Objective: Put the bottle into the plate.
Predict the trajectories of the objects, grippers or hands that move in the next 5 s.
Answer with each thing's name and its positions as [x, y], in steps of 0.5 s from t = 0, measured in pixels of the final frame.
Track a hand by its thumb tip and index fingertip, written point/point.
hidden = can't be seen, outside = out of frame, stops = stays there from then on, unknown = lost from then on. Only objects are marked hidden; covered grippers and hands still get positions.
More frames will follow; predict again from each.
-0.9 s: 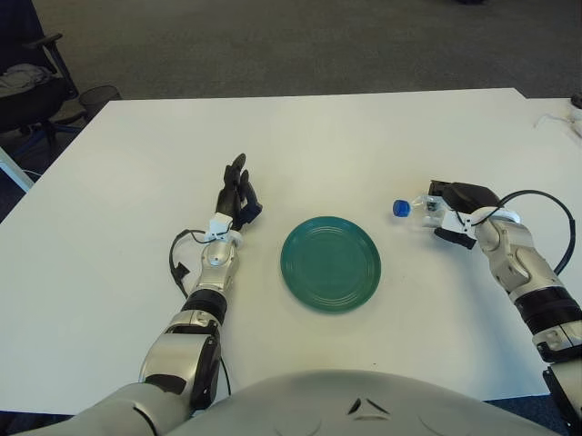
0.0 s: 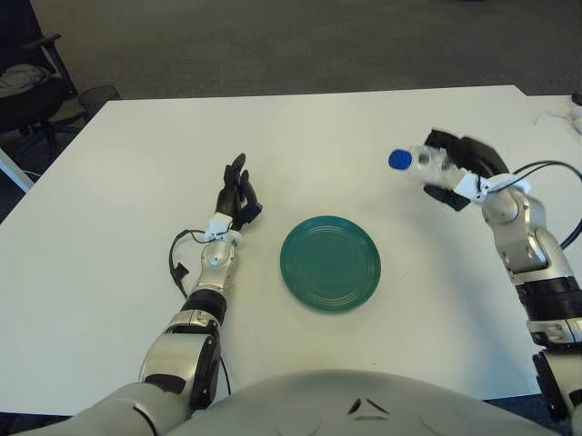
clear plastic bottle with blue cap: [431, 165] [410, 148] [388, 141] [361, 174] [335, 207] [325, 221] [326, 221] [327, 227] [327, 236] stops
right robot hand: [424, 188]/[426, 145] [401, 174]/[398, 124] [378, 168]/[371, 114] [358, 198]/[346, 150] [339, 227]/[320, 186] [332, 239]/[311, 201] [334, 239]/[313, 201] [340, 242]/[313, 199] [336, 242]/[301, 186] [331, 242]/[292, 176] [338, 212]/[312, 133]

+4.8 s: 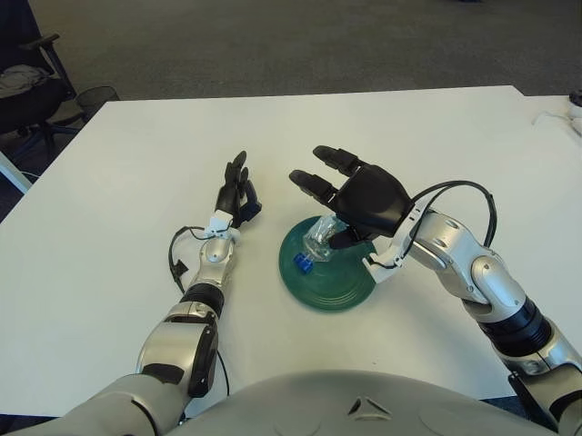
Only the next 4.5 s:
right robot hand: [329, 243]/[290, 174] [351, 165]/[344, 72] [391, 110]/[421, 22] [422, 118]/[453, 70] [406, 154]/[423, 128] [392, 177]/[406, 154] [391, 187]/[403, 165] [392, 193]/[402, 172] [395, 192]/[403, 172] [401, 194]/[406, 171]

